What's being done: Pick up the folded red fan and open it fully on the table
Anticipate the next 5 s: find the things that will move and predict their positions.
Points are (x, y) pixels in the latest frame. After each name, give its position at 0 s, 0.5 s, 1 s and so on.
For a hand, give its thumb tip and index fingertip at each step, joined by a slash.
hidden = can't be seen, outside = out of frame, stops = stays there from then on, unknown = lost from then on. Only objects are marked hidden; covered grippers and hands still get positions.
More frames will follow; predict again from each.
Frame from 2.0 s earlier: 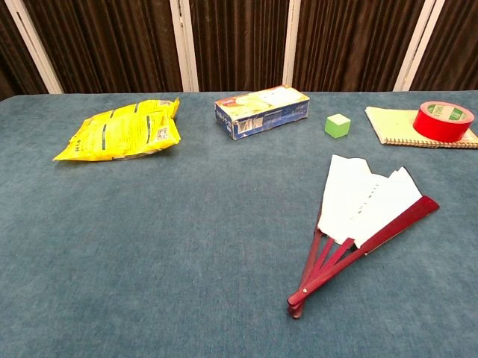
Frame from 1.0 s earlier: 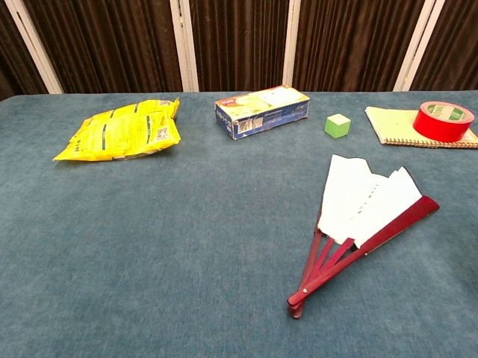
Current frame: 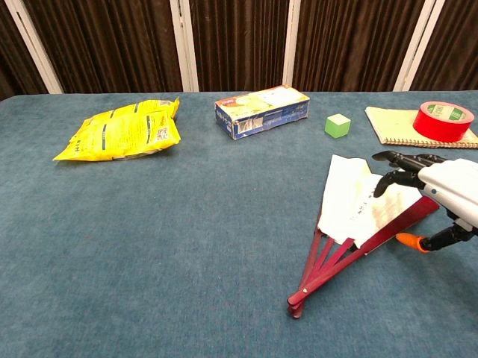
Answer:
red and white folding fan: (360, 219) (360, 219) (360, 219) (358, 219) (357, 218) (356, 214) (354, 212) (356, 200) (350, 167) (298, 116) (227, 83)
right robot hand: (397, 236)/(376, 195) (401, 238)/(384, 204) (397, 244)/(383, 216) (388, 245)/(381, 225) (381, 240)/(376, 224) (376, 227)/(373, 216) (374, 227)/(373, 214) (373, 201)/(374, 189) (356, 154)/(362, 143) (296, 91)/(301, 72) (209, 51)/(215, 25)

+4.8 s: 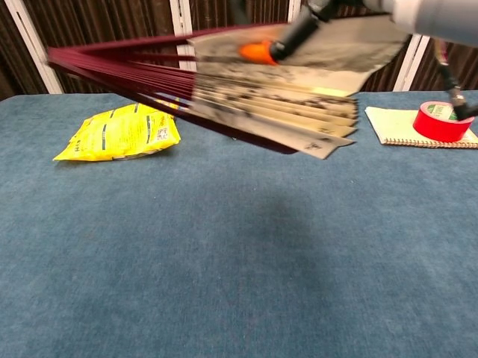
red and white folding fan: (252, 81) (191, 87) (150, 94) (140, 102) (144, 103) (151, 102) (159, 91) (172, 72) (171, 57) (179, 50) (195, 59)
left robot hand: outside outside (64, 214)/(84, 134) (111, 226)/(127, 151) (126, 200)/(137, 157) (131, 180)/(137, 162) (106, 162)/(111, 148) (56, 126)/(58, 113) outside outside outside
right robot hand: (240, 51)/(245, 27) (162, 51)/(170, 23) (106, 53)/(117, 23) (88, 63)/(100, 32) (93, 65)/(104, 33) (105, 61)/(115, 29) (141, 39)/(151, 11) outside (287, 0)/(297, 0) (295, 10)/(304, 0) (308, 50)/(318, 29)

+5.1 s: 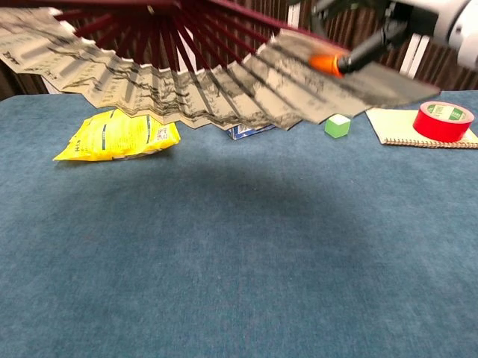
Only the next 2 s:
red and white folding fan: (198, 62) (200, 86) (225, 140) (235, 183) (235, 198)
left robot hand: outside (7, 42)/(5, 21) (7, 66)/(21, 23) (4, 82)/(22, 28) outside
right robot hand: (310, 61)/(321, 39) (314, 102)/(332, 87) (337, 141)/(346, 119) (379, 147)/(354, 102) (420, 142)/(382, 74)

